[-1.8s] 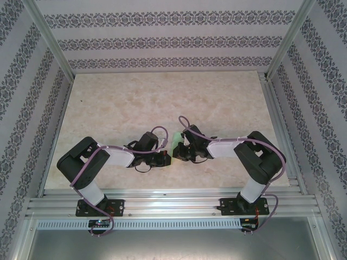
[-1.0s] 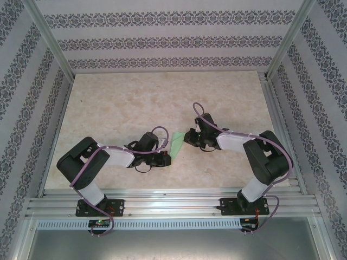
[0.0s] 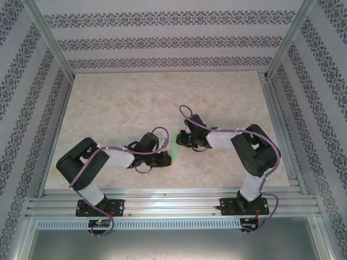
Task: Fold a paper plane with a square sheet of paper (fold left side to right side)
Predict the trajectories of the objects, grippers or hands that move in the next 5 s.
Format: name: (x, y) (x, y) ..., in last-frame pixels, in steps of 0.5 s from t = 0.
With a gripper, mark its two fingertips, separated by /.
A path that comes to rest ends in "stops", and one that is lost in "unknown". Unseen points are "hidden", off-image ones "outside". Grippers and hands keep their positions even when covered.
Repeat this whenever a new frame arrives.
green folded paper plane: (178, 145) (178, 145) (178, 145) (178, 145) (178, 145) (177, 146) (177, 146) (177, 146) (177, 147) (177, 147) (183, 151)
robot's left gripper: (171, 164)/(171, 164) (171, 164)/(171, 164) (171, 164)/(171, 164) (171, 166)/(171, 166) (171, 166)/(171, 166) (171, 169)/(171, 169) (170, 172)/(170, 172) (162, 179)/(162, 179) (142, 152)/(147, 151) (140, 154)/(144, 152) (152, 148)/(157, 147)
robot's right gripper: (178, 141)/(179, 142) (181, 138)/(182, 138) (184, 133)/(185, 133) (192, 123)/(194, 124) (175, 144)/(176, 145) (174, 144)/(176, 144) (174, 144)/(175, 144) (174, 141)/(177, 142) (176, 136)/(187, 138) (177, 146)/(182, 147) (189, 149)/(189, 149)

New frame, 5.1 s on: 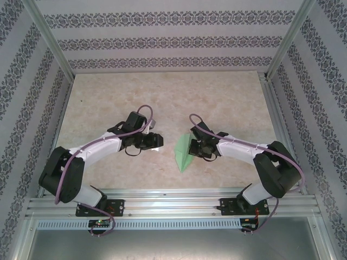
green folded paper plane: (184, 152) (185, 152) (185, 152) (184, 151) (182, 147) (177, 143) (176, 141) (177, 143) (177, 145) (177, 147) (177, 149)
robot's left gripper: (157, 146)/(163, 145) (181, 142)/(185, 142) (187, 140)/(190, 139) (184, 139)/(189, 138) (156, 131)/(162, 128) (167, 140)/(172, 137) (172, 140)/(173, 139) (171, 141)/(171, 141) (171, 144)/(171, 144) stops
robot's right gripper: (192, 152)/(193, 152) (194, 148)/(200, 149) (182, 156)/(191, 157) (184, 157)/(188, 158) (184, 153)/(184, 153) (177, 150)/(178, 150) (173, 150)/(174, 150) (172, 150)/(177, 152) (168, 150)/(175, 153) (170, 152)/(175, 154) (172, 152)/(177, 154)

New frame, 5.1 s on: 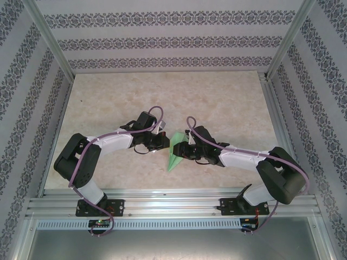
green folded paper plane: (177, 149) (177, 149) (177, 149) (176, 149) (177, 148) (177, 150) (176, 150) (175, 150) (174, 150) (179, 138) (187, 113)
robot's left gripper: (170, 147)/(170, 147) (170, 147)/(170, 147) (170, 147)/(170, 147) (170, 147)/(170, 147) (170, 147)/(170, 147) (170, 147)/(170, 147) (170, 147)/(170, 147) (170, 147)/(170, 147) (169, 148)/(169, 148) (156, 138)/(164, 136) (133, 139)/(143, 136)
robot's right gripper: (173, 152)/(178, 153) (172, 152)/(180, 155) (169, 155)/(178, 158) (169, 154)/(176, 157) (169, 154)/(176, 157) (170, 155)/(178, 158) (170, 155)/(177, 158) (173, 158)/(179, 160) (170, 157)/(173, 158) (177, 147)/(177, 147) (187, 115)/(188, 115)

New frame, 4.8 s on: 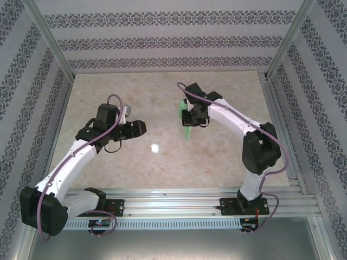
green folded paper plane: (185, 118) (190, 106) (190, 107) stops
robot's left gripper: (136, 132)/(146, 129) (127, 145)/(139, 141) (123, 147)/(137, 144) (123, 149)/(137, 145) (123, 150)/(137, 146) (123, 150)/(138, 146) (123, 150)/(138, 146) (118, 146)/(136, 142) (93, 132)/(113, 124) (83, 134)/(104, 127) (90, 129)/(110, 124)
robot's right gripper: (186, 125)/(186, 125) (189, 110)/(190, 110) (190, 114)/(192, 114) (190, 117)/(193, 117) (190, 118)/(193, 118) (191, 116)/(194, 117) (191, 114)/(196, 114) (192, 107)/(200, 107) (220, 124)/(239, 126) (235, 131)/(254, 136) (229, 118)/(248, 121)

